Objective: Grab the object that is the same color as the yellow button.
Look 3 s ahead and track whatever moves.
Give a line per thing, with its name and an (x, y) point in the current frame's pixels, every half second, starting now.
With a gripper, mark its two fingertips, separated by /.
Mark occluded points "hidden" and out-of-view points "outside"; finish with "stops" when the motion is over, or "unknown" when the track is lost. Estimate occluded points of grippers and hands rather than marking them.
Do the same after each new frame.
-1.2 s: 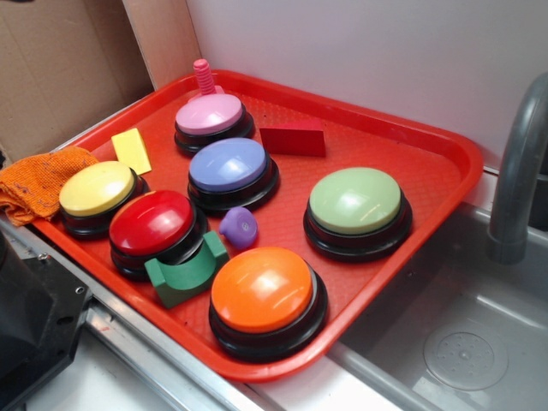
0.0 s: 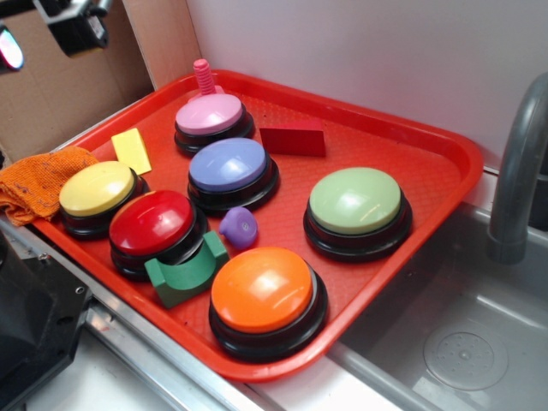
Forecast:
yellow block: (131, 152) (131, 152) (131, 152) (130, 152) (130, 152) (129, 146) (119, 108)
robot's right gripper: (24, 69)/(89, 52) (63, 105)/(123, 85) (86, 140)/(141, 120) (95, 159)/(145, 135) (101, 161)/(150, 137) (111, 159)/(151, 140) (103, 118)/(143, 102)

